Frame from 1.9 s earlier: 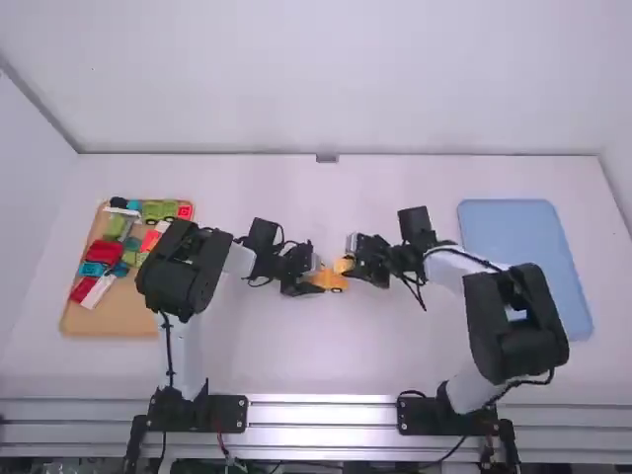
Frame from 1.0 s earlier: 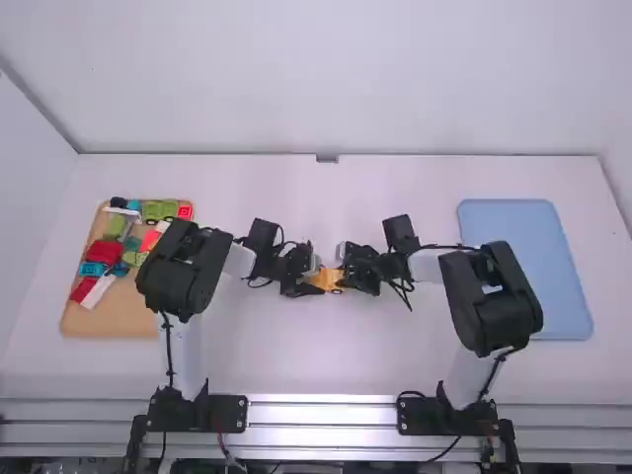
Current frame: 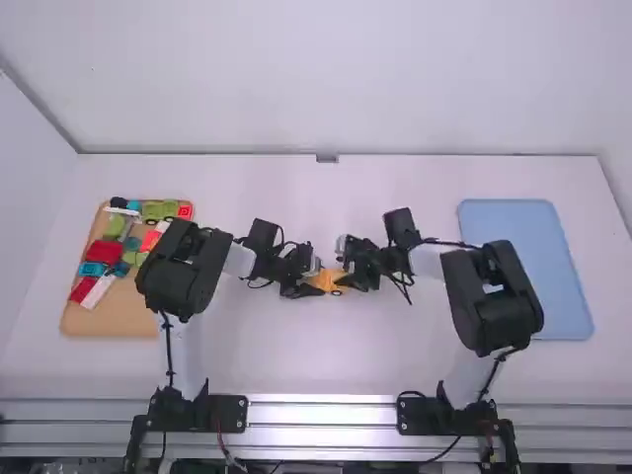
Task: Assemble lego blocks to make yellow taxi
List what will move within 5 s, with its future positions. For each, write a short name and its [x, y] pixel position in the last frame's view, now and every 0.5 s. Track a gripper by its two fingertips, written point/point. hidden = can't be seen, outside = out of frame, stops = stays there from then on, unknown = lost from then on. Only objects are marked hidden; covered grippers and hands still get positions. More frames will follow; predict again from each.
robot's left gripper: [325, 271]/[324, 292] [325, 271]/[324, 292] [325, 271]/[324, 292] [324, 269]/[324, 290] [324, 266]/[325, 286] [324, 264]/[325, 287] [316, 256]/[319, 289] [262, 228]/[279, 256] [209, 225]/[245, 228] [150, 276]/[189, 250] [102, 293]/[136, 260]
robot's right gripper: [335, 281]/[337, 260] [338, 272]/[338, 272] [332, 276]/[332, 276] [331, 275]/[331, 275] [333, 270]/[333, 270] [342, 256]/[354, 222] [347, 256]/[360, 222] [340, 249]/[353, 215] [336, 237]/[355, 204] [335, 232]/[354, 199] [330, 231]/[348, 197]

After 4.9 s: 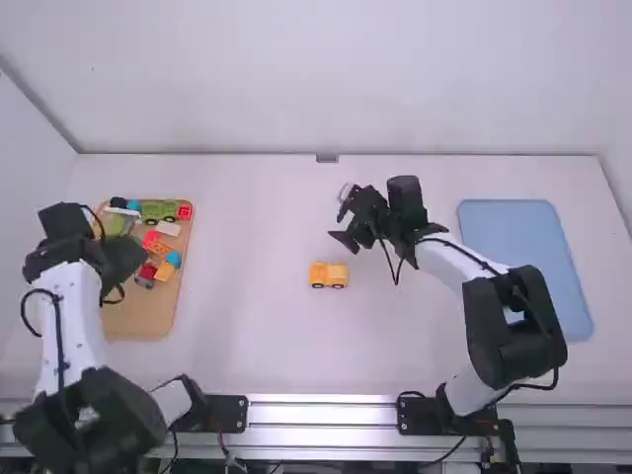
yellow lego block: [165, 272] [165, 272] [165, 272] [165, 272] hidden hidden hidden hidden [244, 234] [266, 225] [291, 224]
robot's left gripper: [103, 293]/[136, 258] [112, 262]/[149, 245] [142, 260]/[170, 258] [154, 269]/[177, 270] [151, 276]/[171, 277] [159, 275]/[172, 277] [161, 277]/[172, 278] [160, 270]/[170, 271] [224, 238]/[232, 248] [270, 223]/[275, 235] [299, 223]/[301, 235]
robot's right gripper: [330, 231]/[348, 197] [329, 230]/[348, 196] [328, 224]/[348, 191] [328, 224]/[348, 191] [327, 222]/[348, 188] [327, 222]/[348, 188] [327, 222]/[348, 188] [323, 223]/[341, 189] [309, 229]/[320, 189] [304, 242]/[303, 201] [301, 236]/[300, 208]

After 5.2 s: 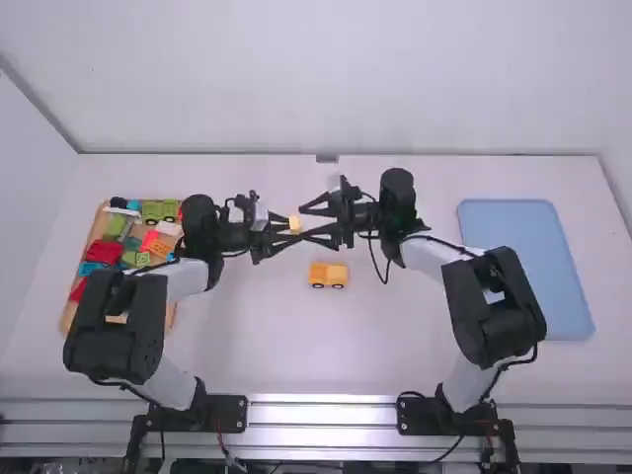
yellow lego block: [294, 224] [295, 220] [296, 216] [326, 206] hidden hidden [279, 276] hidden hidden [286, 271] [286, 271]
robot's left gripper: [300, 225]/[301, 236] [300, 226]/[301, 237] [298, 212]/[304, 249] [276, 230]/[298, 247] [221, 205]/[259, 213] [162, 242]/[210, 238] [153, 252]/[203, 246] [153, 251]/[202, 244] [199, 229]/[242, 237] [264, 225]/[288, 252] [280, 248]/[296, 276]
robot's right gripper: [300, 234]/[299, 211] [294, 232]/[294, 218] [292, 227]/[292, 218] [327, 204]/[334, 198] [316, 220]/[322, 213] [277, 253]/[279, 244] [280, 276]/[280, 268] [275, 280]/[277, 245] [298, 207]/[315, 171] [356, 222]/[390, 197] [375, 228]/[413, 206]

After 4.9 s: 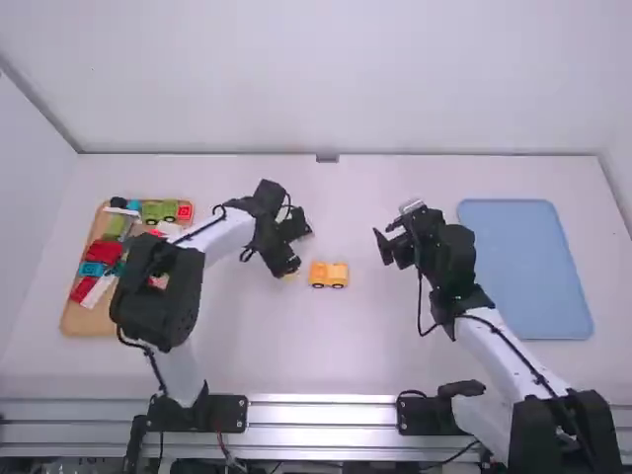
robot's left gripper: [278, 242]/[295, 270] [277, 256]/[291, 277] [278, 260]/[289, 276] [281, 264]/[289, 275] [281, 268]/[288, 275] [279, 269]/[289, 273] [279, 275]/[288, 270] [280, 281]/[282, 271] [282, 291]/[282, 256] [260, 260]/[277, 224] [221, 224]/[263, 221]

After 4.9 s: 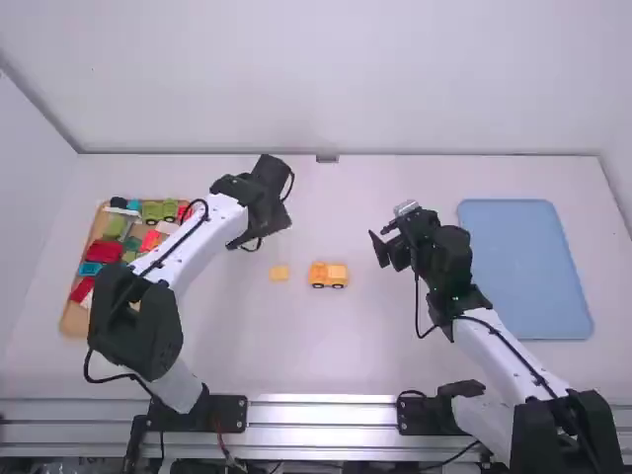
yellow lego block: [278, 274] [278, 274] [278, 274] [278, 274] [278, 274] [278, 274] [279, 273] [278, 274] [294, 271] [310, 269] [315, 269]
robot's left gripper: [234, 236]/[273, 221] [241, 217]/[268, 248] [271, 236]/[263, 275] [268, 253]/[259, 292] [277, 253]/[277, 289] [276, 249]/[282, 281] [280, 265]/[282, 284] [280, 272]/[281, 280] [285, 260]/[286, 270] [313, 263]/[313, 274] [316, 265]/[316, 275]
robot's right gripper: [370, 230]/[407, 208] [370, 230]/[407, 207] [370, 229]/[407, 207] [367, 229]/[404, 206] [361, 233]/[395, 206] [361, 234]/[395, 206] [361, 234]/[395, 206] [361, 233]/[395, 205] [348, 260]/[372, 226] [337, 288]/[344, 252] [326, 289]/[328, 254]

